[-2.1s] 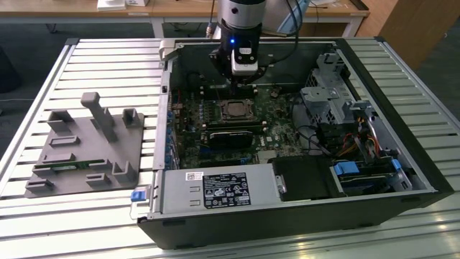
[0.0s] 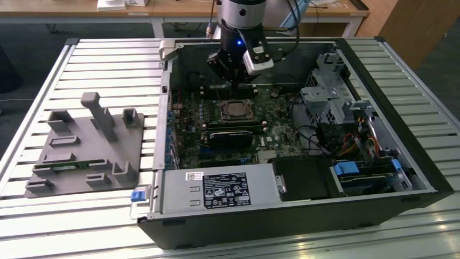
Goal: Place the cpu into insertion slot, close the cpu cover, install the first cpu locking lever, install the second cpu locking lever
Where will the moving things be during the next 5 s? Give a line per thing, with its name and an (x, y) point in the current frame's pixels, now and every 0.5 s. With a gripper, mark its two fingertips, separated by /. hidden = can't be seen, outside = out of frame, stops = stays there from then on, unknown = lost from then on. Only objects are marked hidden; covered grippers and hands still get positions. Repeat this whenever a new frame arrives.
gripper: (234, 97)/(233, 97) (233, 97)/(233, 97) (231, 97)/(231, 97) (230, 98)/(229, 98) (229, 98)/(229, 98) (229, 98)/(228, 98) (225, 98)/(225, 98) (220, 98)/(220, 98) (216, 98)/(216, 98) (213, 98)/(213, 98) (211, 96)/(211, 96)

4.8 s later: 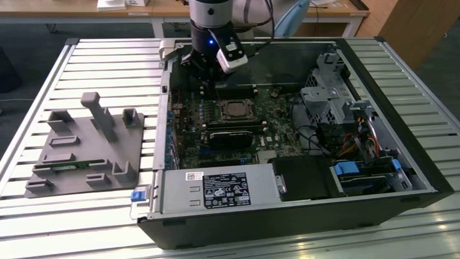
metal cpu locking lever: (218, 94) (218, 94) (218, 94) (218, 94) (218, 94) (225, 94) (231, 95) stops
gripper: (212, 97)/(211, 97) (211, 94)/(211, 94) (209, 93)/(209, 93) (209, 92)/(209, 92) (210, 91)/(210, 91) (216, 90)/(216, 90) (225, 90)/(225, 90) (227, 89)/(227, 89) stops

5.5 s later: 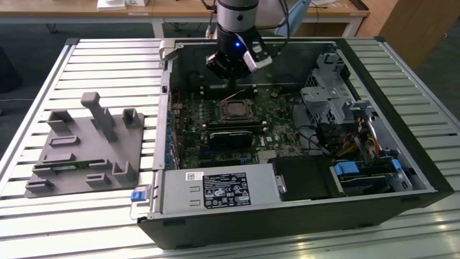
gripper: (231, 93)/(231, 93) (232, 94)/(232, 94) (232, 94)/(232, 94) (234, 94)/(233, 94) (235, 95)/(235, 95) (237, 95)/(236, 95) (238, 96)/(237, 96) (239, 98)/(239, 98) (240, 99)/(240, 99) stops

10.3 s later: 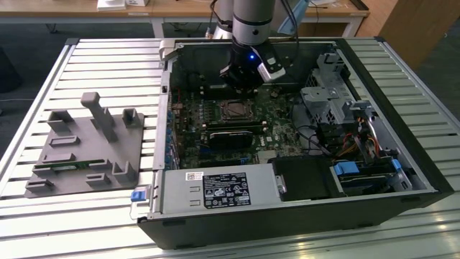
metal cpu locking lever: (251, 111) (251, 111) (251, 111) (251, 111) (251, 111) (248, 112) (241, 113) stops
gripper: (242, 103)/(242, 103) (243, 105)/(243, 105) (243, 104)/(243, 104) (243, 101)/(243, 101) (244, 100)/(243, 100) (244, 103)/(244, 103) (245, 107)/(245, 107) (245, 109)/(245, 109) (245, 112)/(245, 112) (246, 116)/(246, 116) (241, 119)/(241, 119)

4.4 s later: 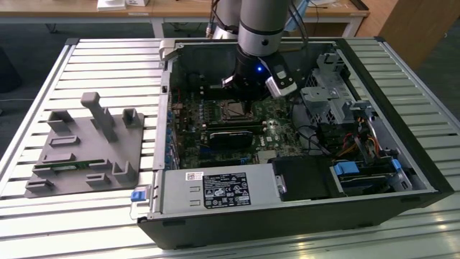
gripper: (246, 115)/(246, 115) (243, 119)/(243, 119) (239, 119)/(239, 119) (238, 119)/(238, 119) (235, 121)/(235, 121) (232, 122)/(232, 122) (231, 125)/(231, 125) (229, 124)/(229, 124) (225, 124)/(225, 124) stops

